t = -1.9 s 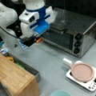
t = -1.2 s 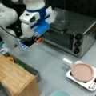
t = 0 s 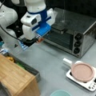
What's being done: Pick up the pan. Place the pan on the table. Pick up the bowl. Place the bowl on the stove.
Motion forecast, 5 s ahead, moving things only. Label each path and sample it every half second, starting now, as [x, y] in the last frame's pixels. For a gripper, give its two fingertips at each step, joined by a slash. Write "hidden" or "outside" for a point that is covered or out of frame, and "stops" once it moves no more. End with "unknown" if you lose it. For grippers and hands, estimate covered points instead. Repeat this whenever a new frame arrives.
gripper: [38, 41]/[47, 34] [41, 44]/[50, 36] [45, 44]/[54, 37] [51, 46]/[59, 38] [53, 46]/[62, 38] [58, 50]/[65, 42] [61, 51]/[68, 43] [62, 54]/[69, 46] [63, 57]/[70, 49] [64, 61]/[70, 52] [64, 63]/[71, 54]

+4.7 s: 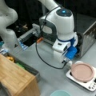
pink pan with white handle: [81, 72] [81, 72] [81, 72] [81, 72] [81, 72] [81, 72] [81, 72] [81, 72] [81, 72] [82, 71] [82, 70]
gripper: [64, 62]/[71, 53] [64, 64]/[71, 55] [64, 68]/[71, 59] [64, 68]/[71, 60] [64, 68]/[70, 60] [64, 68]/[70, 60] [63, 68]/[70, 60] [66, 66]/[68, 63] [66, 66]/[68, 64] [67, 64]/[68, 62] [66, 62]/[68, 60]

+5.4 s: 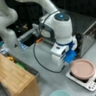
pink pan with white handle: [81, 68] [76, 65] [71, 62] [65, 59] [61, 57] [57, 56] [54, 58] [52, 60] [51, 62] [52, 63] [52, 65]
gripper: [66, 62]/[67, 60] [60, 58]/[62, 56] [56, 56]/[57, 54] [50, 53]/[52, 51] [46, 51]/[48, 50] [43, 51]/[45, 49] [41, 52]/[42, 51] [39, 54]/[41, 52] [39, 56]/[40, 54] [40, 58]/[41, 56] [40, 58]/[41, 56]

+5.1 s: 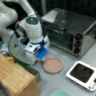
gripper: [40, 58]/[42, 56] [38, 60]/[44, 54] [38, 61]/[45, 54] [38, 61]/[45, 53] [39, 59]/[46, 52] [39, 56]/[46, 48] [40, 53]/[49, 45] [44, 53]/[53, 44] [48, 55]/[57, 46] [49, 61]/[59, 51] [53, 69]/[63, 58]

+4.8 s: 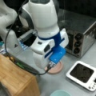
gripper: [51, 67]/[61, 56] [56, 70]/[65, 59] [57, 79]/[66, 66] [52, 92]/[61, 77] outside/[60, 86] outside/[59, 91] outside outside outside outside outside

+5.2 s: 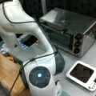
light teal bowl: [60, 94] [60, 94] [60, 94] [60, 94] [60, 94] [60, 94] [60, 94] [60, 94] [61, 94] [62, 94] [64, 93]

